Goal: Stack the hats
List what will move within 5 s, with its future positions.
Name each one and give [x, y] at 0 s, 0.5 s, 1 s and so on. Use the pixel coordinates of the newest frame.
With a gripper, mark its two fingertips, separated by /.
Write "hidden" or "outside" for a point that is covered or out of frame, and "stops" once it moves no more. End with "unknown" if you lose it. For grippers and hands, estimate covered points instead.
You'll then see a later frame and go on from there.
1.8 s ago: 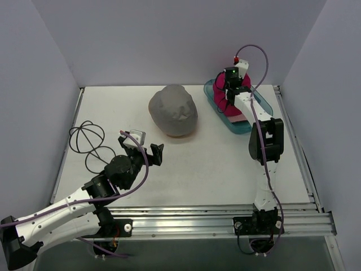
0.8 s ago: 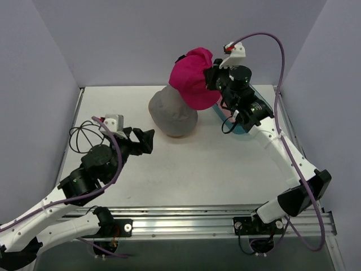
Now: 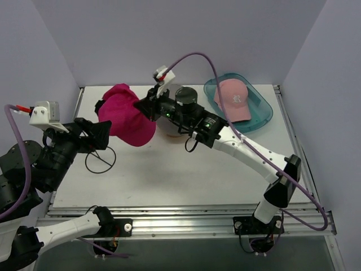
magenta cap: [125, 115] [97, 133] [93, 141] [94, 140] [91, 145] [90, 145] [90, 145] [91, 145] [100, 144] [114, 137] [115, 136]
black wire hat stand: [91, 146] [91, 146] [91, 146] [91, 146] [91, 146] [91, 146] [91, 146] [93, 146] [102, 146] [114, 141] [116, 140]
robot's left gripper: [87, 121]/[111, 121] [80, 127]/[104, 127] [78, 131]/[102, 130] [90, 123]/[115, 122] [86, 101]/[111, 95] [57, 124]/[76, 110] [65, 142]/[81, 127] [59, 147]/[75, 131] [69, 152]/[83, 136] [85, 147]/[100, 133] [88, 148]/[102, 135]
robot's right gripper: [134, 105]/[135, 104] [99, 123]/[100, 122] [97, 132]/[99, 129] [91, 129]/[95, 124] [105, 138]/[112, 131] [137, 143]/[146, 136] [166, 147]/[174, 139] [168, 150]/[175, 142] [171, 149]/[179, 141] stops

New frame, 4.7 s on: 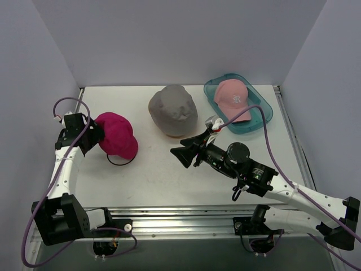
robot's left gripper: [88, 148]/[102, 135] [86, 143]/[100, 130] [81, 143]/[95, 130] [76, 141]/[90, 129] [78, 143]/[89, 133] [79, 146]/[90, 136] [70, 138]/[82, 126] [81, 139]/[90, 129] [87, 138]/[89, 137] [85, 143]/[90, 137] [77, 137]/[86, 127]

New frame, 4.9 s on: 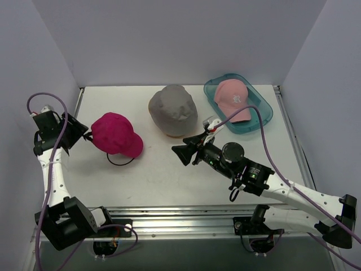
light pink cap: [232, 100] [232, 100] [232, 100] [232, 100] [232, 100] [232, 100] [232, 100] [233, 100] [234, 95] [216, 75] [185, 102]
robot's left gripper: [78, 137]/[87, 128] [72, 137]/[85, 123] [109, 118]/[128, 114] [151, 124]/[171, 129] [152, 133]/[172, 141] [145, 131]/[167, 137] [145, 130]/[166, 136] [144, 130]/[166, 136] [145, 130]/[166, 136] [138, 117]/[161, 121] [99, 100]/[122, 101]
robot's right gripper: [173, 147]/[182, 139] [174, 145]/[185, 138] [215, 99]/[229, 101] [238, 90]/[250, 94] [233, 86]/[247, 90] [230, 85]/[245, 88] [228, 92]/[242, 94] [235, 94]/[237, 94] [238, 90]/[240, 90] [229, 69]/[231, 68] [205, 100]/[207, 98]

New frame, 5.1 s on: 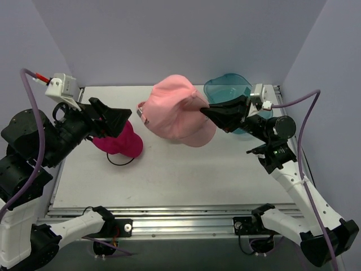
light pink cap: [177, 111] [160, 122] [155, 126] [166, 128] [170, 131] [171, 131] [162, 132] [148, 124] [134, 120] [126, 119] [121, 123]
robot's left gripper: [109, 106]/[131, 109] [96, 111]/[120, 110] [91, 114]/[117, 113] [118, 124]/[138, 127] [130, 128]/[144, 130] [139, 135]/[141, 136] [131, 132]/[131, 132] [111, 123]/[111, 123] [94, 117]/[94, 117] [89, 116]/[89, 116] [87, 120]/[87, 120]
robot's right gripper: [201, 108]/[202, 106] [181, 121]/[181, 118] [169, 117]/[170, 114] [190, 119]/[190, 116] [191, 124]/[191, 121] [190, 123]/[190, 120] [178, 123]/[178, 121] [164, 114]/[164, 111] [148, 110]/[149, 108] [138, 112]/[138, 110] [132, 116]/[132, 113]

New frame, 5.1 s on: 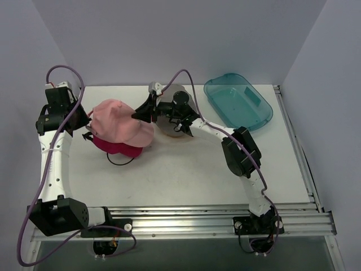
light pink cap: [120, 123] [114, 135] stops
robot's left gripper: [87, 121]/[87, 121] [87, 126]/[87, 126] [82, 127]/[82, 127] [80, 127]/[83, 125] [82, 132]/[86, 130] [83, 137]/[87, 135] [82, 139]/[89, 135] [82, 140]/[89, 135] [82, 140]/[90, 135] [70, 126]/[81, 119] [75, 127]/[84, 121]
robot's right gripper: [131, 117]/[132, 114] [131, 122]/[132, 115] [134, 124]/[136, 117] [150, 135]/[153, 127] [153, 149]/[157, 142] [154, 147]/[159, 140] [145, 147]/[151, 143] [139, 149]/[144, 147] [135, 149]/[139, 146] [137, 150]/[141, 147] [140, 147]/[145, 144]

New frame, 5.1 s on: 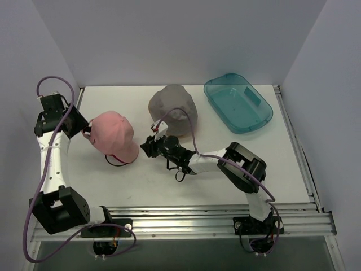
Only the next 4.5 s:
robot's left gripper: [79, 130]/[87, 124] [83, 139]/[90, 134] [85, 141]/[92, 136] [85, 141]/[92, 136] [84, 138]/[94, 131] [74, 127]/[90, 115] [93, 110]/[112, 103] [137, 112]/[156, 114] [167, 129]/[182, 138] [165, 135]/[180, 145]
robot's right gripper: [141, 145]/[145, 142] [143, 142]/[148, 138] [141, 150]/[146, 147] [137, 152]/[141, 150] [137, 153]/[141, 150] [143, 147]/[148, 143] [155, 134]/[165, 130] [171, 120]/[196, 115] [193, 119]/[218, 121] [200, 126]/[224, 129]

